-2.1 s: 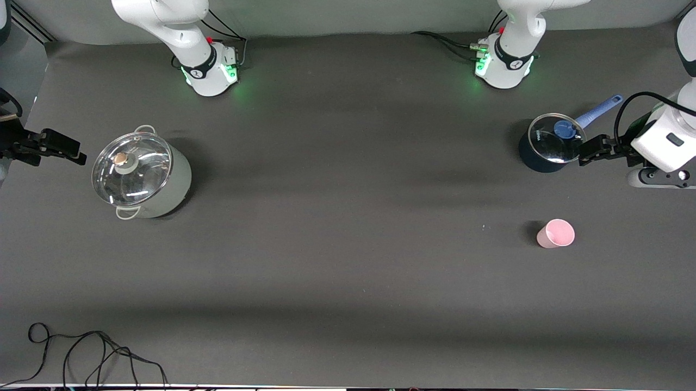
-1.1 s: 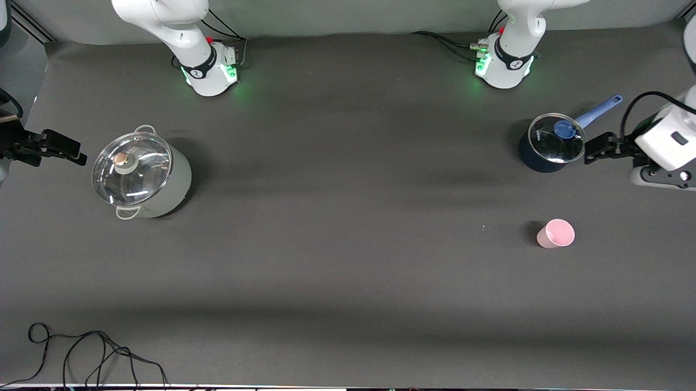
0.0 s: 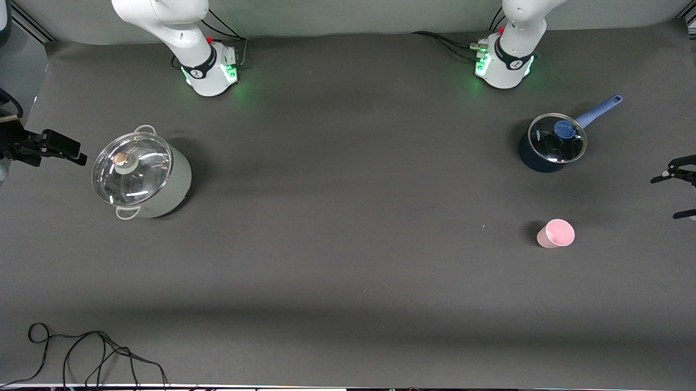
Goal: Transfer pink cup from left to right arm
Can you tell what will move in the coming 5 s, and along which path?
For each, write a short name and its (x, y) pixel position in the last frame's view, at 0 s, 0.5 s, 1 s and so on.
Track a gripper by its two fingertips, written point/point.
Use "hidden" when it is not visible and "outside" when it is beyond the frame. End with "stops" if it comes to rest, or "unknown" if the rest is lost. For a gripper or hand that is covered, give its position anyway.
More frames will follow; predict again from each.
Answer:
pink cup: (556, 234) (556, 234) (556, 234) (555, 234) (554, 234) (553, 234) (552, 235) (522, 253) (481, 277) (449, 295) (412, 303)
robot's left gripper: (653, 182)/(674, 215) (621, 201)/(634, 231) (587, 213)/(599, 242) (562, 216)/(572, 244) (546, 219)/(555, 247) (538, 224)/(547, 251) (533, 230)/(539, 250) (507, 243)/(513, 264) (460, 272)/(468, 295) (429, 290)/(438, 314) (393, 298)/(404, 323)

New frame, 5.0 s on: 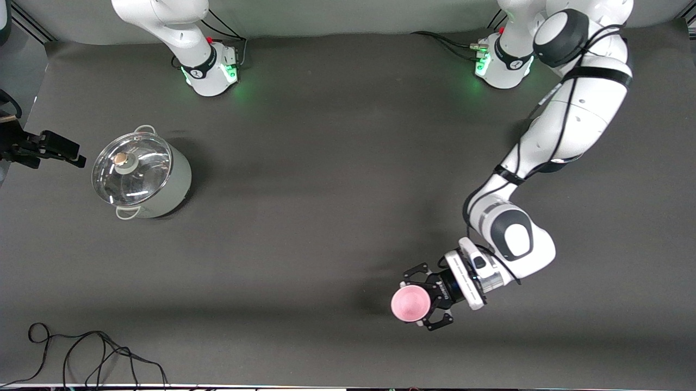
pink cup: (411, 303) (365, 283) (319, 263) (289, 247) (280, 236) (278, 233) (276, 231) stops
robot's left gripper: (391, 299)/(402, 323) (328, 287)/(342, 311) (290, 264)/(306, 287) (268, 244)/(286, 266) (264, 240)/(282, 262) (259, 234)/(277, 256) stops
robot's right gripper: (40, 164)/(82, 164) (46, 159)/(83, 167) (61, 142)/(77, 173) (80, 141)/(90, 174) (133, 166)/(152, 196) (186, 179)/(206, 209) (236, 186)/(260, 216) (245, 200)/(268, 229) (251, 208)/(269, 230) (261, 218)/(263, 221) (261, 217)/(263, 219)

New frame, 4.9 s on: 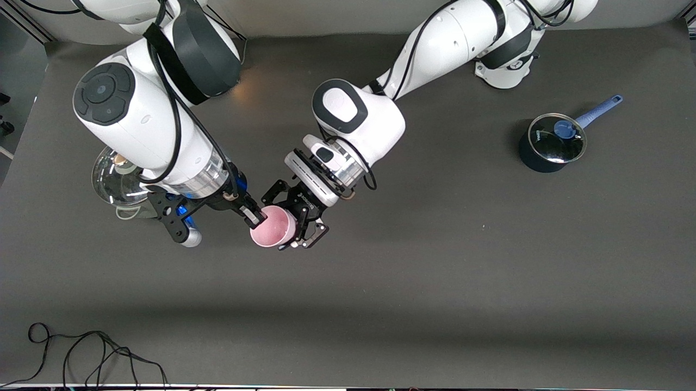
pink cup: (273, 227) (255, 239) (197, 275) (101, 289) (64, 267) (89, 248) (122, 258) (153, 264) (153, 272) stops
robot's left gripper: (258, 230)/(276, 252) (254, 223)/(282, 253) (262, 229)/(292, 262) (308, 239)/(333, 279) (386, 230)/(402, 273) (528, 216)/(539, 258) (620, 192)/(639, 234) (649, 167)/(683, 206) (632, 149)/(675, 175) (596, 147)/(641, 162) (599, 148)/(645, 162)
robot's right gripper: (261, 218)/(263, 219) (251, 229)/(252, 230) (186, 262)/(187, 264) (85, 279)/(86, 281) (42, 261)/(44, 262) (70, 251)/(73, 251) (109, 260)/(111, 260) (139, 267)/(141, 267) (138, 276)/(140, 276) (142, 276)/(144, 276) (144, 276)/(146, 276)

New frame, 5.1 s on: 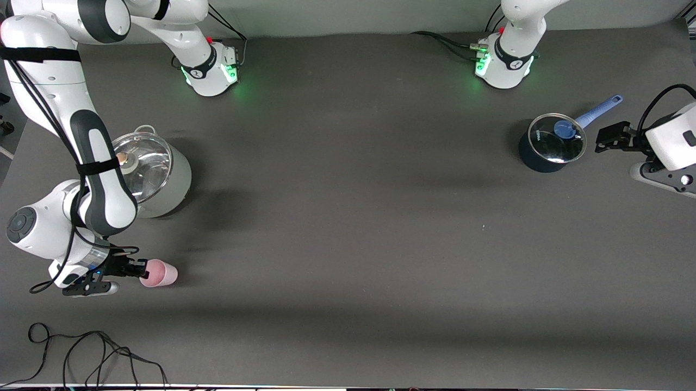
robot's left gripper: (599, 148)/(644, 162) (600, 152)/(646, 165) (588, 158)/(635, 169) (582, 152)/(630, 162) (585, 144)/(634, 153) (583, 151)/(631, 160) (600, 155)/(650, 162) (596, 153)/(645, 160) stops
robot's right gripper: (144, 276)/(146, 275) (134, 276)/(155, 274) (129, 275)/(157, 272) (106, 274)/(138, 267) (71, 243)/(107, 237) (53, 193)/(91, 192) (57, 173)/(95, 172) (66, 175)/(105, 173) (59, 176)/(98, 175) (49, 175)/(91, 174) (53, 176)/(95, 174)

